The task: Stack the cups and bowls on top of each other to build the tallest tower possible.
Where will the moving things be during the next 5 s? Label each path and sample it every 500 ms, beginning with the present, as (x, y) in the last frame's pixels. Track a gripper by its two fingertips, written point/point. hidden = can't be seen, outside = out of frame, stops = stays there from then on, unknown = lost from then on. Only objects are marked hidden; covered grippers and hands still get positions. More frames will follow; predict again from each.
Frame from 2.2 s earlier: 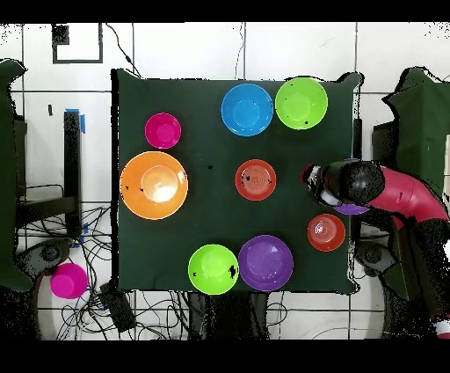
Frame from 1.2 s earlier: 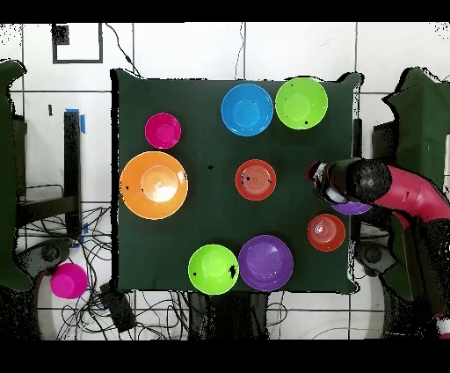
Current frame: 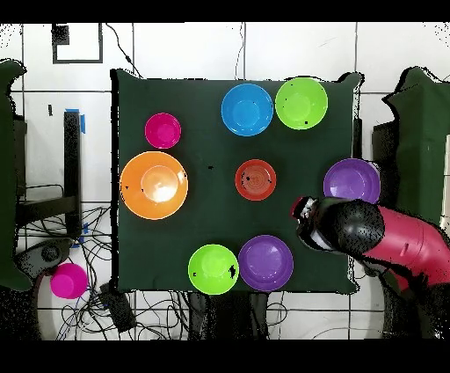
gripper: (305, 207)/(319, 215) (297, 232)/(311, 240) (279, 241)/(292, 250) (270, 245)/(282, 254) (265, 253)/(276, 265) (246, 257)/(255, 270) (236, 256)/(244, 268) (223, 253)/(230, 266) (216, 257)/(223, 269) (218, 265)/(226, 275) (224, 270)/(233, 279)

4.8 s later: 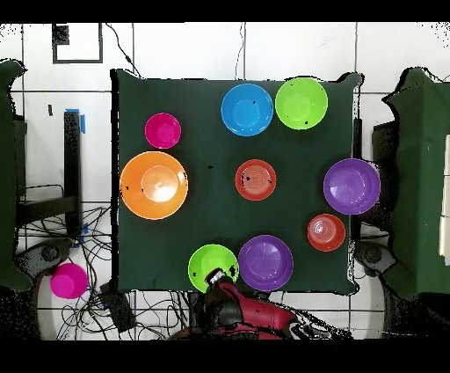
gripper: (222, 270)/(230, 280) (221, 267)/(232, 275) (215, 265)/(226, 272) (217, 278)/(228, 285) (242, 298)/(252, 306) (256, 295)/(265, 304) (247, 294)/(257, 302) (234, 308)/(244, 318) (230, 307)/(240, 316) (220, 306)/(231, 314) (221, 297)/(232, 305)

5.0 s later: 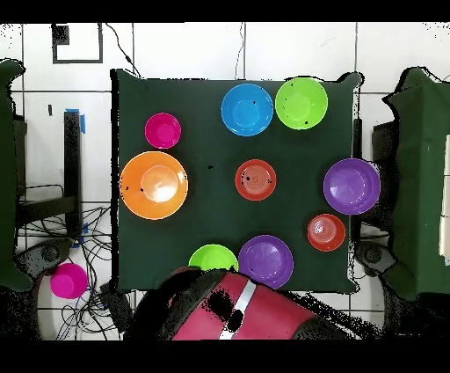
lime green bowl: (213, 269) (213, 269) hidden hidden hidden (216, 272) (218, 267) (220, 251) (210, 247) (204, 245) (200, 245)
gripper: (222, 297)/(232, 305) (226, 291)/(236, 298) (229, 287)/(238, 294) (230, 284)/(240, 292) (234, 283)/(239, 287) (238, 281)/(239, 282) (241, 274)/(241, 275) (237, 267)/(237, 267) (233, 261)/(233, 261) (228, 258)/(228, 258) (223, 257)/(223, 257)

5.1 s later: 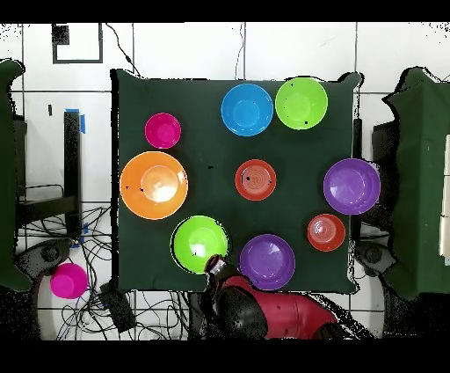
lime green bowl: (200, 245) (208, 246) (233, 239) (248, 217) (247, 205) (250, 199) (254, 191) (251, 188) (245, 186) (244, 186) (252, 188)
gripper: (223, 257)/(223, 257) (231, 259)/(231, 259) (257, 255)/(257, 255) (274, 235)/(274, 235) (274, 221)/(274, 221) (277, 215)/(277, 215) (281, 208)/(281, 208) (281, 203)/(281, 203) (271, 197)/(271, 197) (268, 196)/(268, 196) (277, 199)/(277, 199)

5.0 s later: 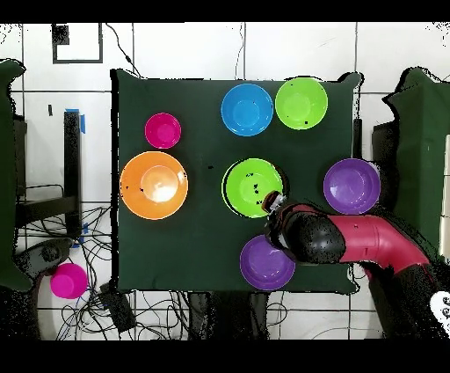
lime green bowl: (252, 188) (268, 190) (266, 189) (266, 189) (264, 189) (255, 187) (251, 187) (252, 187) (257, 187) stops
gripper: (278, 199)/(278, 199) (294, 203)/(294, 203) (294, 202)/(294, 202) (293, 202)/(293, 202) (291, 201)/(291, 201) (282, 199)/(282, 199) (279, 198)/(279, 198) (280, 198)/(280, 198) (284, 199)/(284, 199) stops

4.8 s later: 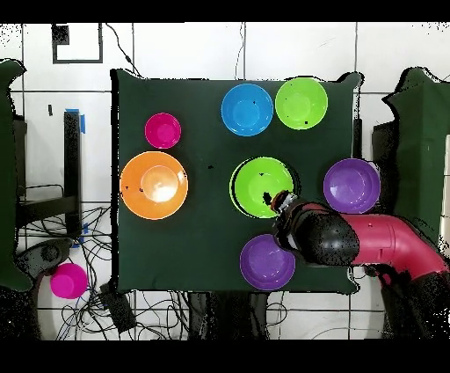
gripper: (289, 200)/(289, 200) (283, 201)/(283, 201) (280, 202)/(280, 202) (282, 201)/(282, 201) (290, 194)/(290, 194) (288, 195)/(288, 195) (284, 195)/(284, 195) (284, 196)/(284, 196) (283, 198)/(283, 198) stops

